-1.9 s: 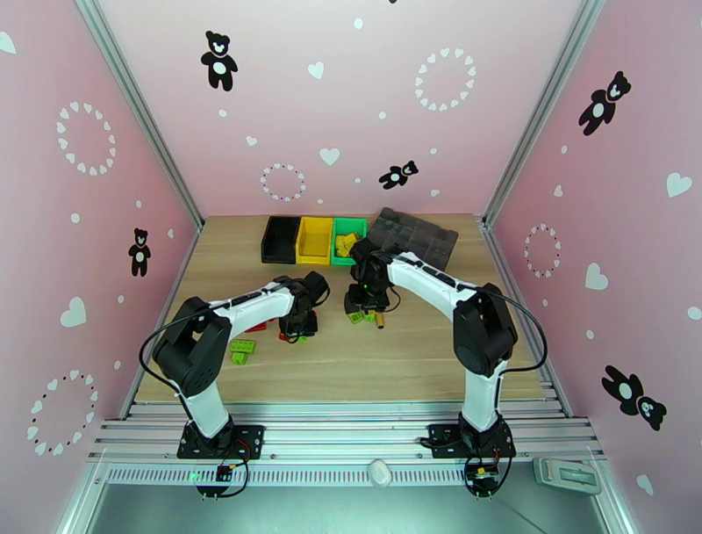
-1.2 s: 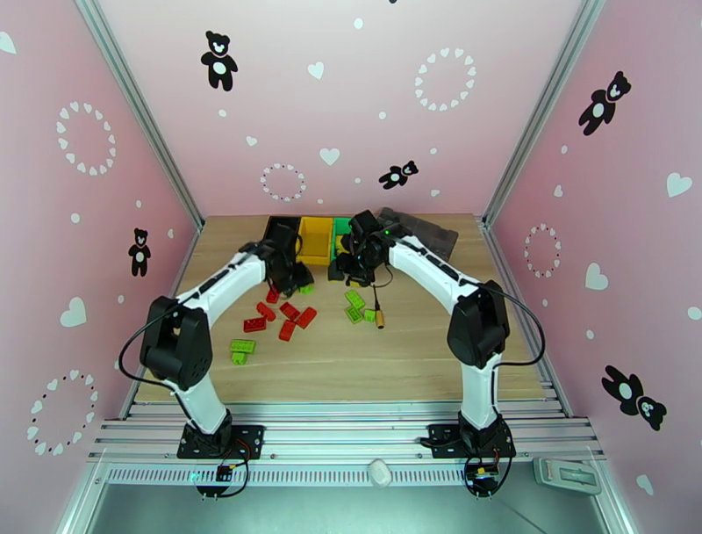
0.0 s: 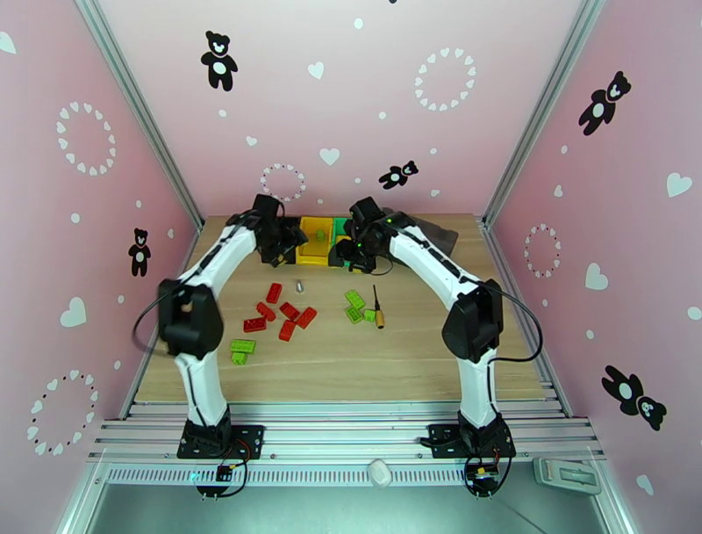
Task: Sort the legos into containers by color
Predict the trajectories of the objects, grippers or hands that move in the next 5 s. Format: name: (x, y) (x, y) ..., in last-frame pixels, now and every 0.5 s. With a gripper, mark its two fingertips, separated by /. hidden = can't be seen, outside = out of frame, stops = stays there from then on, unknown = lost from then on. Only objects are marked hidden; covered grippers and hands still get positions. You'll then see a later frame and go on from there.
left gripper: (282, 261)/(298, 247) (253, 310)/(270, 296) (234, 351)/(251, 336) (234, 361)/(249, 346) (236, 362)/(248, 350) (236, 359)/(247, 348) (236, 360)/(248, 347) (238, 360)/(250, 347) (239, 359)/(252, 346) (240, 357)/(254, 344) (241, 341)/(257, 327)
right gripper: (349, 269)/(367, 273) (338, 283)/(356, 285) (326, 299)/(345, 302) (324, 303)/(343, 305) (325, 303)/(343, 305) (326, 300)/(345, 303) (331, 293)/(350, 295) stops

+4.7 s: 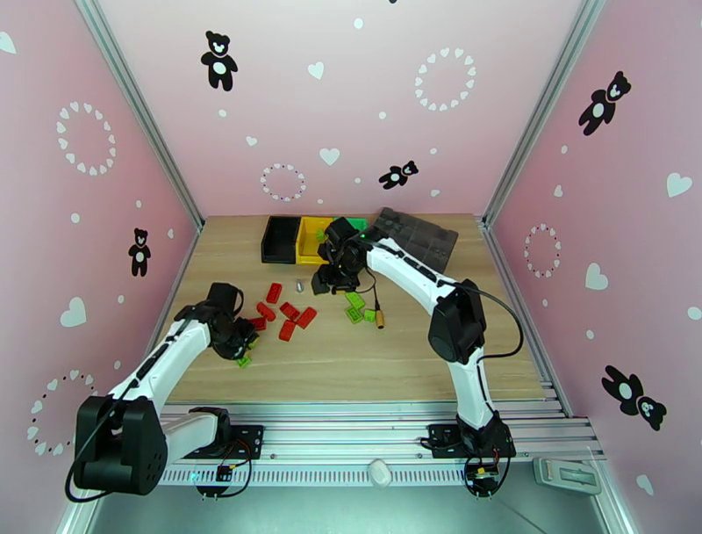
small green lego brick: (244, 360) (244, 361) (244, 362) (255, 349) (281, 316) (307, 238) (312, 235) stops
left gripper: (240, 356)/(254, 344) (240, 354)/(257, 338) (238, 371)/(254, 355) (249, 353)/(260, 343) (275, 322)/(285, 311) (303, 244)/(311, 233) (299, 249)/(313, 235) (263, 287)/(281, 272) (238, 330)/(258, 315) (234, 345)/(254, 331) (237, 349)/(257, 335)
right gripper: (332, 291)/(351, 293) (335, 289)/(353, 291) (334, 290)/(352, 292) (334, 291)/(353, 293) (338, 287)/(356, 290) (346, 271)/(363, 276) (349, 271)/(367, 275) (341, 277)/(359, 279) (333, 284)/(352, 286) (334, 289)/(352, 292) (335, 293)/(354, 295)

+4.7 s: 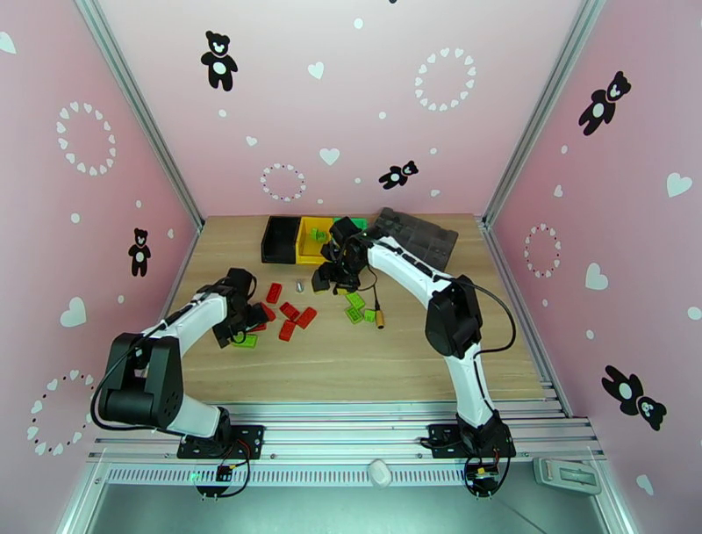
long green lego brick: (245, 341) (247, 341) (247, 341) (250, 338) (269, 313) (299, 271) (315, 241) stops
left gripper: (235, 345)/(254, 332) (239, 352)/(259, 337) (239, 349)/(257, 336) (244, 344)/(257, 333) (264, 317)/(274, 307) (294, 276)/(304, 266) (307, 243)/(318, 232) (295, 251)/(311, 236) (280, 281)/(298, 267) (280, 321)/(298, 308) (280, 323)/(298, 309)
right gripper: (335, 291)/(353, 293) (336, 293)/(354, 296) (336, 293)/(354, 296) (336, 293)/(355, 296) (337, 283)/(355, 286) (337, 266)/(354, 270) (355, 264)/(372, 268) (361, 271)/(380, 274) (354, 282)/(373, 283) (346, 295)/(365, 293) (347, 299)/(364, 297)

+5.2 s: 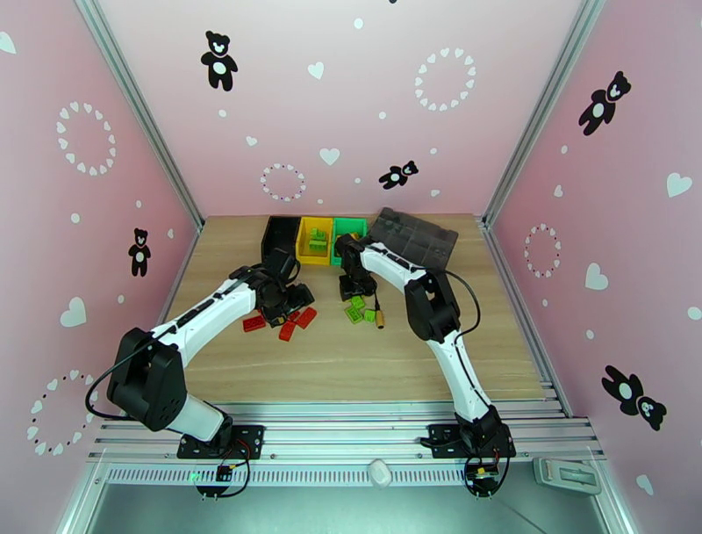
long green lego brick: (355, 299) (347, 297) (321, 265) (313, 241) stops
left gripper: (280, 323)/(298, 309) (276, 315)/(295, 301) (276, 289)/(290, 275) (276, 281)/(290, 267) (271, 292)/(285, 279) (272, 319)/(290, 304) (275, 333)/(293, 318) (273, 335)/(291, 320) (274, 334)/(292, 319) (275, 333)/(293, 318) (279, 330)/(296, 314)
right gripper: (349, 300)/(362, 297) (341, 297)/(353, 294) (316, 261)/(328, 265) (310, 236)/(320, 243) (317, 236)/(330, 246) (353, 273)/(372, 276) (351, 316)/(370, 312) (351, 320)/(370, 313) (349, 318)/(367, 312) (347, 316)/(365, 310) (346, 315)/(361, 311)

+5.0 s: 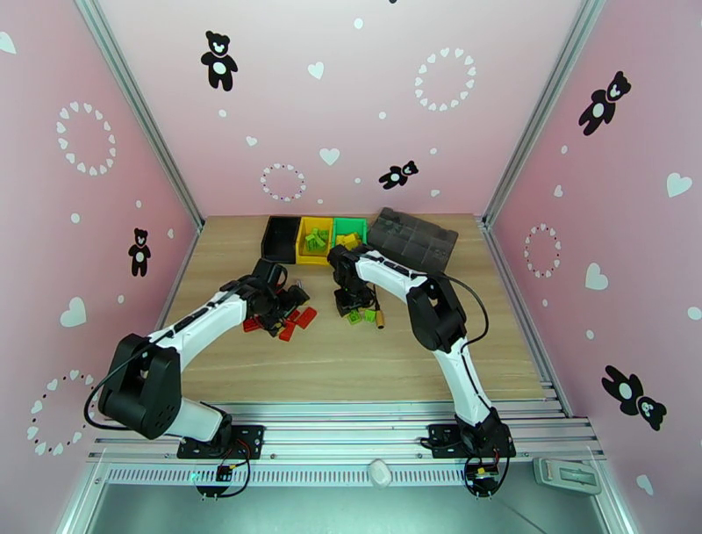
medium green lego brick: (353, 315) (352, 315) (348, 314) (324, 270) (310, 242) stops
left gripper: (279, 330)/(296, 314) (280, 324)/(296, 309) (279, 323)/(295, 308) (281, 280)/(294, 267) (284, 270)/(295, 257) (273, 276)/(286, 264) (287, 313)/(301, 299) (290, 321)/(305, 307) stops
right gripper: (346, 315)/(361, 311) (346, 315)/(359, 312) (341, 313)/(354, 312) (318, 267)/(330, 271) (309, 237)/(319, 245) (319, 237)/(331, 247) (353, 279)/(371, 283) (362, 307)/(381, 307) (362, 313)/(382, 311) stops

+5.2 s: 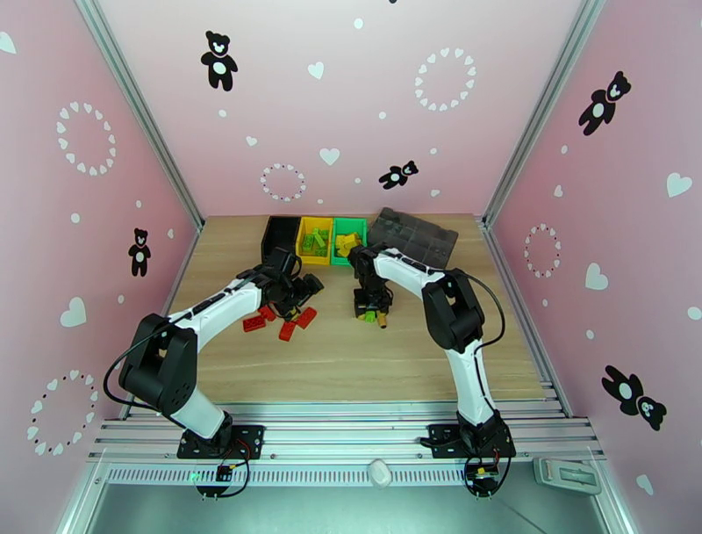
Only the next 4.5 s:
small green lego brick: (370, 315) (350, 290) (331, 264) (316, 241) (311, 232) stops
left gripper: (290, 321)/(304, 308) (285, 302)/(299, 289) (281, 283)/(294, 270) (276, 274)/(288, 262) (258, 287)/(272, 275) (253, 291)/(270, 282) (257, 292)/(276, 285) (263, 293)/(282, 289) (267, 293)/(281, 291) (267, 287)/(279, 283)
right gripper: (363, 315)/(376, 314) (345, 288)/(357, 290) (327, 260)/(337, 266) (318, 240)/(329, 250) (329, 241)/(342, 251) (345, 271)/(362, 275) (343, 289)/(362, 289) (338, 303)/(356, 301) (335, 307)/(354, 304) (323, 299)/(341, 299)

